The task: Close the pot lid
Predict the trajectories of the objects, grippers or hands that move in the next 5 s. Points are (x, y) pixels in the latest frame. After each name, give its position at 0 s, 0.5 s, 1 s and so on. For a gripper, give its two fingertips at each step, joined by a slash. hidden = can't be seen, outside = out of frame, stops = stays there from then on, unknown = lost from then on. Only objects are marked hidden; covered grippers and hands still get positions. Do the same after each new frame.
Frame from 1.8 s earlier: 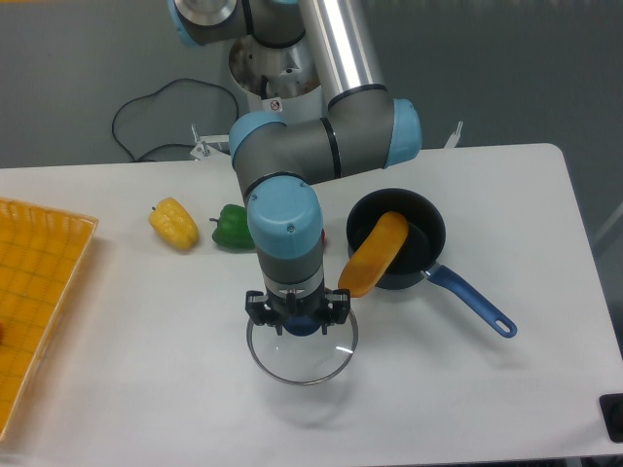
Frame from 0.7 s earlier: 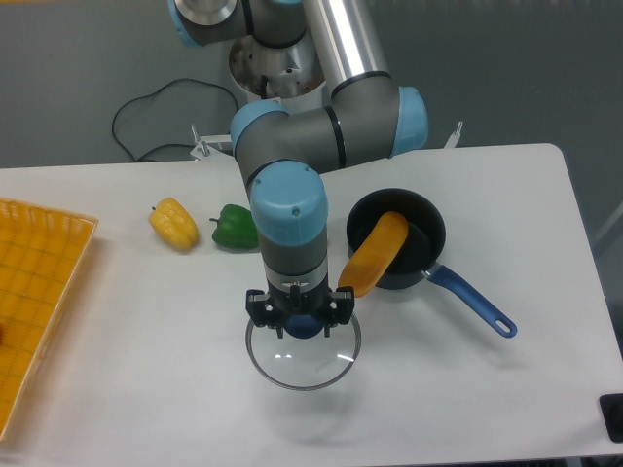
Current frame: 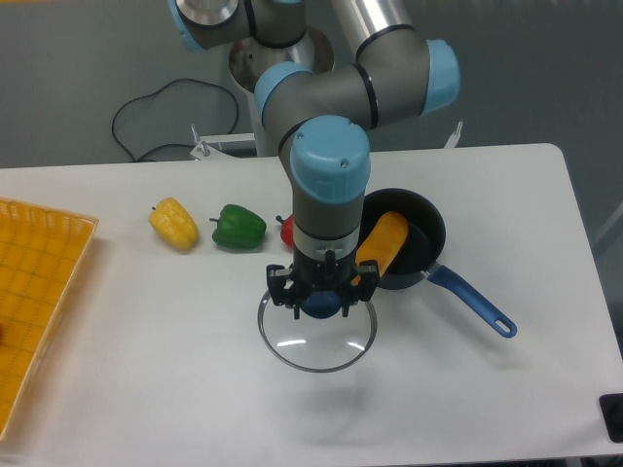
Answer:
glass lid with blue knob: (317, 327) (318, 311) (318, 295) (321, 284) (329, 273) (341, 261) (351, 252) (357, 248) (362, 245) (369, 241) (377, 239)
gripper: (339, 310)/(305, 312) (343, 304)/(309, 305) (341, 285)/(308, 281) (340, 279)/(308, 272) (348, 272)/(318, 263) (358, 258)/(329, 245) (368, 252)/(341, 237) (378, 247)/(352, 232) (380, 242)/(356, 227) (386, 240)/(362, 224) (393, 239)/(369, 223)

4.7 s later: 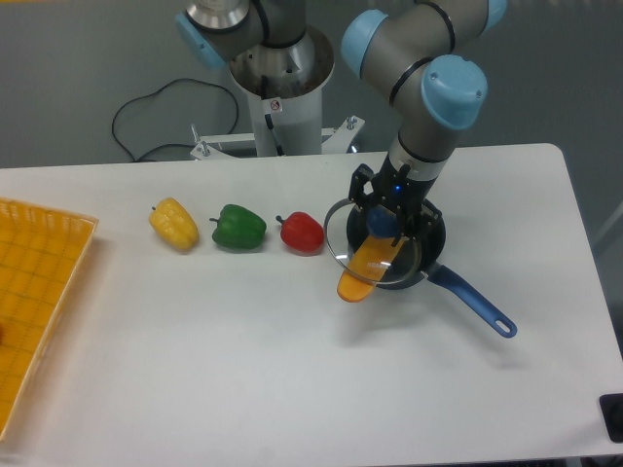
glass lid with blue knob: (373, 240) (381, 238) (383, 237) (381, 237) (380, 236) (382, 232) stops
gripper: (390, 239)/(365, 223) (398, 237)/(374, 221) (401, 237)/(377, 221) (396, 237)/(372, 221) (400, 233)/(377, 218) (403, 230)/(379, 214) (403, 227)/(380, 211) (407, 229)/(378, 209) (421, 231)/(378, 202) (442, 232)/(394, 202) (486, 205)/(445, 168)

